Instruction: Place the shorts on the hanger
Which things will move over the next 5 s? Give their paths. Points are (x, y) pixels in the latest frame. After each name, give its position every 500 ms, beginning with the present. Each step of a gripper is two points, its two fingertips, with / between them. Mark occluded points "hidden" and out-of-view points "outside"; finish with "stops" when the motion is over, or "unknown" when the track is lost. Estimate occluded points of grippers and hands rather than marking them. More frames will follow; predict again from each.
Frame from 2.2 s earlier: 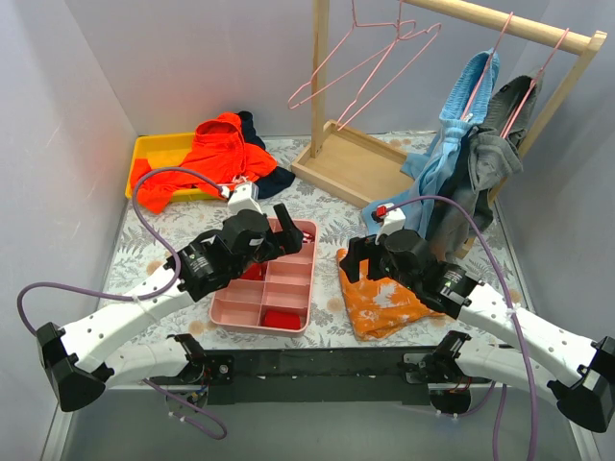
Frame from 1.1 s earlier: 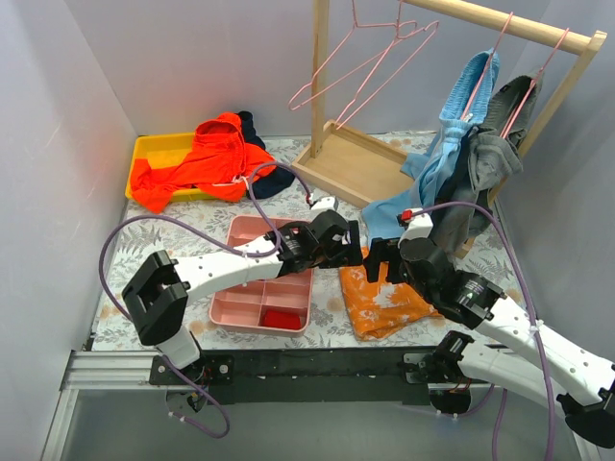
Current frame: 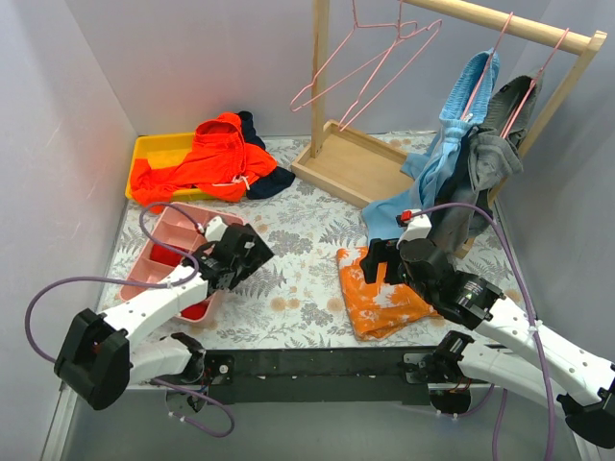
pink compartment tray: (181, 263) (165, 260) stops
bright orange drawstring shorts: (207, 164) (207, 164) (207, 164) (207, 164) (207, 164) (208, 159) (213, 142) (231, 170) (253, 246) (258, 266) (259, 264)
robot's left gripper: (242, 274)/(268, 252) (227, 257)/(254, 236) (221, 177)/(246, 161) (220, 180)/(238, 172) (223, 174)/(241, 165) (227, 171)/(238, 166) (219, 130)/(221, 129) (156, 20)/(159, 19) (246, 156)/(248, 156) (276, 212)/(277, 212) (274, 213)/(275, 213)
robot's right gripper: (362, 261)/(394, 256) (362, 262)/(393, 257) (361, 263)/(392, 256) (359, 264)/(391, 256) (359, 264)/(390, 257) (361, 266)/(392, 258) (360, 265)/(391, 257) (354, 251)/(386, 241) (344, 250)/(373, 239) (302, 267)/(327, 251) (272, 265)/(293, 254)

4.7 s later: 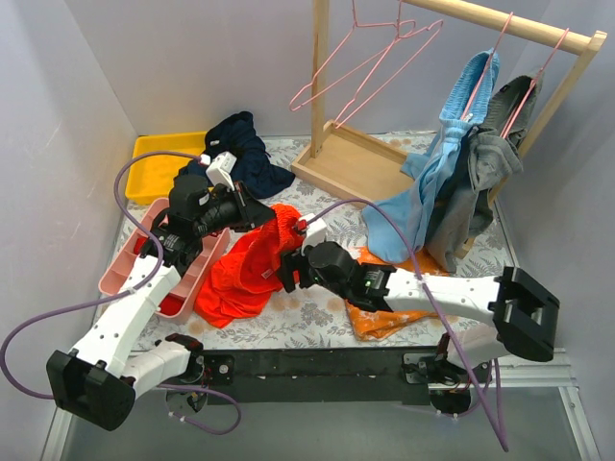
bright orange drawstring shorts: (258, 266) (260, 263) (273, 265) (285, 269) stops
pink wire hanger: (391, 63) (391, 63) (391, 63) (391, 63) (391, 63) (391, 63) (391, 63) (384, 56) (386, 54) (369, 67) (310, 138)
robot's left gripper: (275, 213)/(277, 213) (269, 211)/(271, 211) (277, 210)/(279, 210) (284, 229)/(305, 228) (309, 89)/(331, 96) (342, 103)/(366, 111) (354, 91)/(370, 98) (362, 90)/(364, 91) (360, 89)/(362, 90) (344, 106)/(346, 107) (283, 174)/(286, 175)
robot's right gripper: (277, 269)/(299, 257) (286, 249)/(286, 249) (351, 201)/(351, 201) (361, 252)/(361, 252) (357, 252)/(357, 252) (355, 253)/(355, 253) (353, 254)/(353, 254) (353, 254)/(353, 254) (352, 254)/(352, 254) (356, 252)/(356, 252) (358, 250)/(358, 250)

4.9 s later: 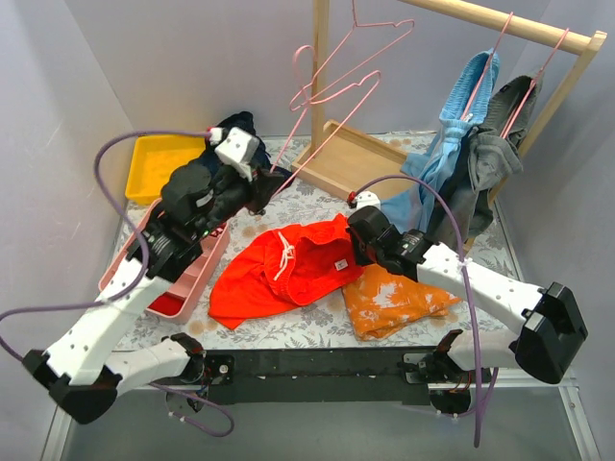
bright orange drawstring shorts: (285, 270) (288, 267) (288, 267) (288, 266) (287, 263) (288, 254) (294, 248) (298, 247) stops
pink wire hanger: (319, 123) (268, 214) (272, 246) (280, 242) (287, 226) (288, 217) (297, 220) (302, 224) (315, 230) (323, 245) (325, 249)
robot's left gripper: (279, 177)/(282, 179) (231, 256)/(233, 257) (238, 285)/(240, 286) (249, 283)/(251, 284) (262, 264)/(264, 264) (271, 254)/(272, 254) (289, 258)/(291, 259) (287, 259)/(289, 260) (293, 260)/(295, 261) (282, 252)/(310, 258) (279, 266)/(297, 263)
robot's right gripper: (358, 250)/(358, 250) (356, 223)/(356, 223) (357, 220)/(357, 220) (356, 221)/(356, 221) (335, 209)/(335, 209) (316, 194)/(316, 194) (318, 194)/(336, 192) (325, 166)/(348, 172) (333, 194)/(337, 196) (337, 202)/(338, 202) (335, 204)/(335, 204)

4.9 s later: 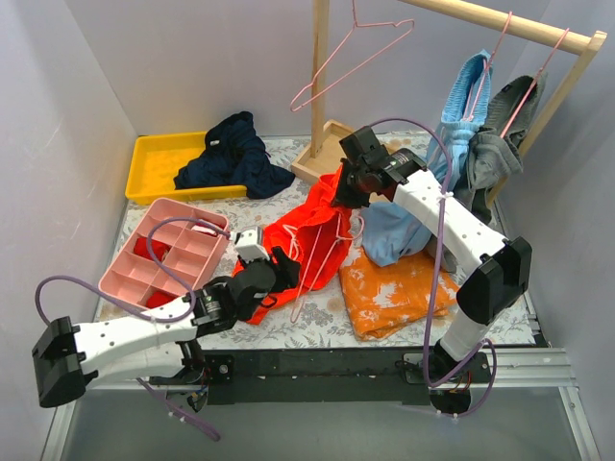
pink wire hanger: (325, 249) (325, 247) (324, 243) (321, 237) (317, 235) (314, 227) (312, 225) (310, 235) stops
robot's left gripper: (279, 265)/(298, 262) (287, 272)/(304, 270) (293, 277)/(295, 277) (280, 290)/(282, 289) (280, 297)/(282, 296) (303, 251)/(305, 251) (287, 232)/(305, 233) (264, 259)/(289, 263) (268, 293)/(296, 301) (278, 286)/(311, 302) (272, 270)/(304, 284)
robot's right gripper: (335, 205)/(336, 205) (337, 202)/(338, 202) (340, 195)/(341, 196) (340, 182)/(341, 182) (342, 184)/(343, 184) (342, 192)/(343, 192) (335, 192)/(336, 192) (333, 200)/(334, 200) stops

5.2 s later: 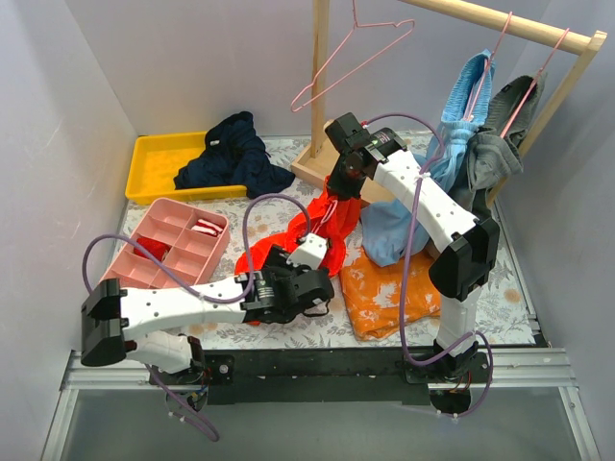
bright orange drawstring shorts: (298, 255) (298, 255) (298, 255) (298, 255) (298, 255) (298, 256) (295, 253) (289, 245) (289, 241) (294, 235) (319, 220)
pink wire hanger: (312, 235) (312, 235) (312, 235) (312, 235) (311, 235) (308, 227) (301, 218) (296, 202) (300, 192) (309, 178) (337, 142)
robot's left gripper: (274, 268)/(303, 281) (279, 261)/(302, 270) (278, 275)/(307, 288) (278, 278)/(309, 293) (285, 278)/(296, 282) (285, 268)/(289, 270) (273, 265)/(277, 268) (268, 251)/(273, 253) (269, 248)/(273, 250) (277, 230)/(282, 233) (313, 182)/(318, 184)
robot's right gripper: (333, 199)/(333, 199) (333, 200)/(333, 200) (332, 201)/(332, 201) (331, 202)/(331, 203) (330, 203)/(331, 203) (321, 195)/(333, 200) (317, 157)/(341, 160) (325, 180)/(342, 173) (339, 159)/(339, 159) (347, 151)/(370, 147) (381, 174)/(412, 168)

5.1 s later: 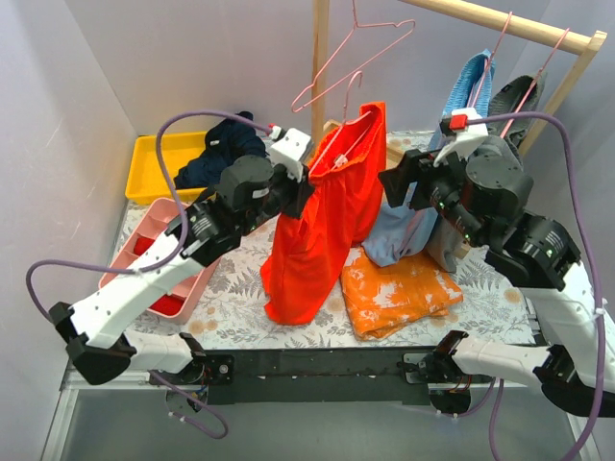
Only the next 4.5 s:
bright orange drawstring shorts: (325, 216) (356, 171) (378, 147) (394, 138) (400, 135) (402, 135) (402, 143) stops
pink wire hanger: (344, 134) (381, 87) (407, 66) (423, 53) (430, 52) (433, 54) (430, 62) (427, 66) stops
robot's left gripper: (311, 185)/(315, 187) (347, 130)/(351, 132) (372, 109)/(376, 111) (384, 97)/(388, 99) (392, 99)/(395, 101) (400, 101)/(403, 103) (404, 101)/(413, 106) (389, 85)/(422, 105) (340, 115)/(375, 130) (286, 227)/(318, 232)
robot's right gripper: (380, 172)/(411, 165) (377, 224)/(403, 213) (365, 256)/(387, 244) (365, 257)/(387, 245) (368, 258)/(388, 244) (368, 260)/(388, 245) (369, 259)/(389, 245) (371, 257)/(393, 243) (361, 253)/(389, 237) (343, 262)/(371, 250)

